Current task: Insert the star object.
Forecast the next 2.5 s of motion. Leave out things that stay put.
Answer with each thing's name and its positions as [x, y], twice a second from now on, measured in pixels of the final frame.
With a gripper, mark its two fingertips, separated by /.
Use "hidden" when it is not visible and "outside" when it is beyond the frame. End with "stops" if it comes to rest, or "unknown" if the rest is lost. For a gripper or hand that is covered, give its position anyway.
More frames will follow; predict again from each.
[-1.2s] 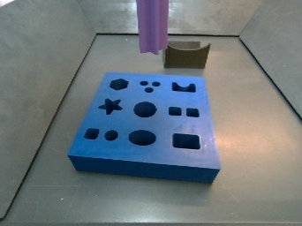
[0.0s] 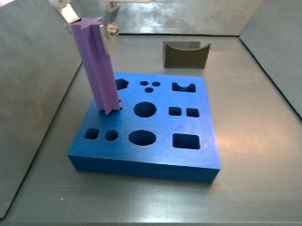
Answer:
purple star peg: [98, 67] [100, 68] [101, 69] [98, 71] [96, 74] [94, 75]
blue block with shaped holes: [146, 125] [146, 125] [146, 125] [142, 125] [139, 126] [137, 126]
robot gripper: [80, 50]/[109, 53] [82, 50]/[110, 56] [84, 52]/[110, 58] [82, 56]/[108, 62] [80, 61]/[106, 66] [78, 64]/[105, 69]

